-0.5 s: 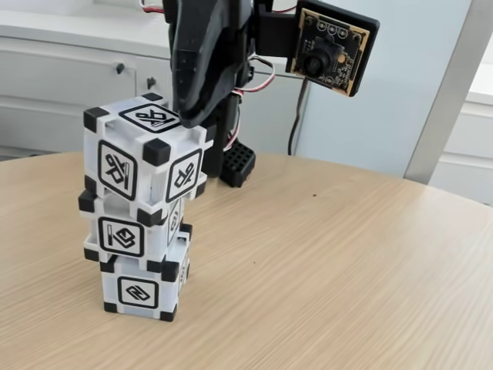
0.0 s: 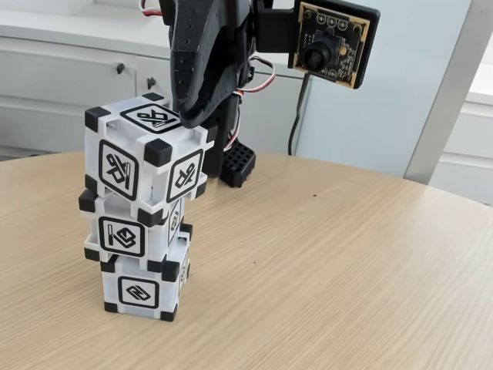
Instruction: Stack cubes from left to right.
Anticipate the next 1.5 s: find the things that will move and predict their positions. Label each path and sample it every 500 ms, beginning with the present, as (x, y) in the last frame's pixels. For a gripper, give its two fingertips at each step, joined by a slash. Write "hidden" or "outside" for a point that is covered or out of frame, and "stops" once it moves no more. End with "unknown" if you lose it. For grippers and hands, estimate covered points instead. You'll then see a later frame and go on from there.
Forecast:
black robot gripper: (181, 115)/(189, 126) (196, 78)/(203, 86) (200, 66)/(206, 72) (191, 141)/(197, 143)

